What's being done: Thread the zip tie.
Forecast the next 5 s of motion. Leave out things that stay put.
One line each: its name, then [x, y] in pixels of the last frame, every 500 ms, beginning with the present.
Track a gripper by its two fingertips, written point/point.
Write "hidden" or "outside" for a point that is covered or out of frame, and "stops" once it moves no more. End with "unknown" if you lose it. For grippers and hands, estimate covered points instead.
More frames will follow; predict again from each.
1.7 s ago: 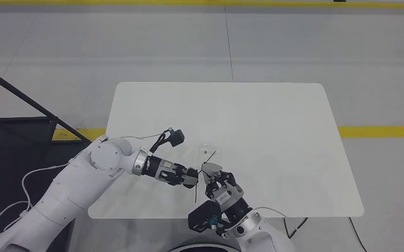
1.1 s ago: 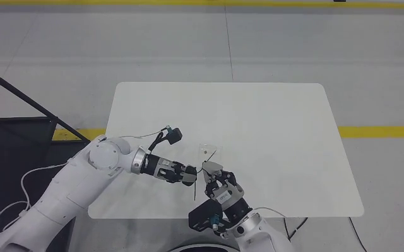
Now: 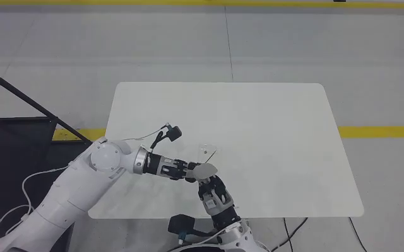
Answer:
robot's right gripper: [197, 165]/[197, 165] [204, 162]/[204, 161] [195, 164]/[196, 164] [185, 175]/[185, 175] [182, 180]/[182, 180] [181, 185]/[181, 185] [183, 183]/[183, 182] [179, 189]/[179, 189] [179, 190]/[180, 189] [179, 193]/[179, 192] [179, 193]/[179, 193]

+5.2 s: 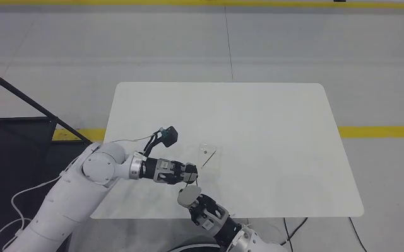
robot's right gripper: [179, 192]/[179, 192] [179, 193]/[180, 192] [178, 195]/[178, 194] [179, 194]/[179, 193] [183, 189]/[183, 189] [190, 183]/[190, 183] [189, 179]/[190, 179] [188, 175]/[189, 175] [188, 173]/[188, 173] [189, 173]/[189, 173] [195, 170]/[195, 170]

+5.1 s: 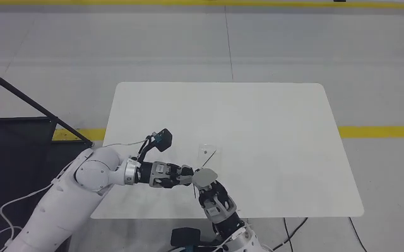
robot's right gripper: [195, 171]/[196, 171] [192, 174]/[193, 174] [187, 177]/[187, 177] [184, 179]/[189, 174] [183, 181]/[192, 173] [187, 184]/[202, 174] [193, 205]/[211, 184] [184, 199]/[193, 185] [185, 196]/[191, 186] [188, 191]/[188, 191] [187, 193]/[187, 192]

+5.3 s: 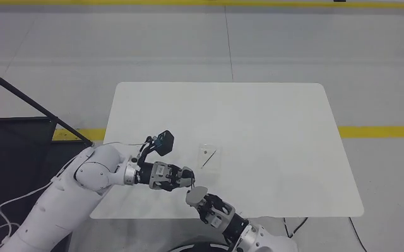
black zip tie: [193, 184] [195, 184] [196, 184] [198, 185] [194, 183] [195, 182] [194, 180] [187, 168] [183, 168] [185, 167] [188, 167]
robot's left gripper: [196, 180]/[196, 181] [196, 181]/[196, 182] [197, 182]/[197, 182] [198, 182]/[198, 183] [197, 178]/[197, 178] [197, 179]/[197, 179] [197, 177]/[197, 178] [188, 162]/[188, 162] [184, 162]/[184, 162] [185, 160]/[185, 161] [189, 161]/[189, 161]
robot's right gripper: [187, 193]/[187, 193] [187, 193]/[187, 193] [186, 193]/[187, 192] [192, 187]/[192, 186] [187, 192]/[187, 192] [190, 188]/[190, 187] [191, 186]/[192, 185] [192, 202]/[222, 165] [186, 213]/[212, 170] [192, 207]/[213, 161] [185, 191]/[205, 160]

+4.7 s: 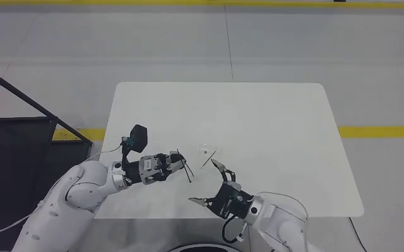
black zip tie: [186, 166] [189, 168] [190, 168] [190, 168] [186, 173] [189, 184] [191, 188] [191, 186] [192, 180] [193, 178] [194, 177]
robot's left gripper: [187, 160]/[187, 160] [190, 161]/[190, 162] [191, 161]/[191, 162] [190, 161]/[190, 162] [185, 159]/[187, 167] [177, 158]/[177, 165] [173, 152]/[165, 174] [182, 153]/[173, 169] [188, 159]/[184, 165] [188, 161]/[186, 165] [188, 162]/[186, 165]
robot's right gripper: [189, 203]/[213, 159] [187, 180]/[200, 163] [191, 174]/[195, 167] [193, 170]/[193, 170] [197, 170]/[197, 170] [196, 183]/[197, 183] [197, 186]/[197, 186] [196, 185]/[196, 185] [196, 182]/[196, 182] stops

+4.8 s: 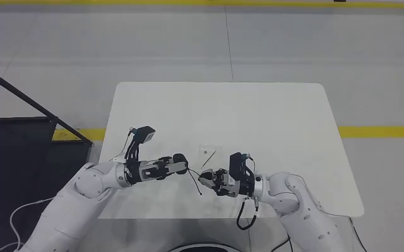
black zip tie: [194, 176] [194, 178] [192, 173] [191, 170] [192, 169] [193, 169] [192, 175] [191, 182] [191, 186] [193, 181] [194, 180]
robot's left gripper: [189, 161]/[186, 165] [188, 162]/[187, 164] [186, 160]/[186, 160] [181, 152]/[180, 152] [178, 151]/[178, 151] [178, 151]/[178, 151] [178, 151]/[178, 151] [183, 156]/[173, 160] [191, 160]/[175, 166] [190, 162]/[183, 164] [187, 163]/[186, 163]
robot's right gripper: [198, 180]/[198, 179] [198, 181]/[198, 180] [198, 181]/[198, 181] [198, 185]/[198, 185] [201, 185]/[201, 185] [207, 190]/[207, 190] [215, 199]/[214, 198] [204, 202]/[204, 201] [199, 198]/[199, 197] [201, 192]/[201, 192] [202, 192]/[202, 191]

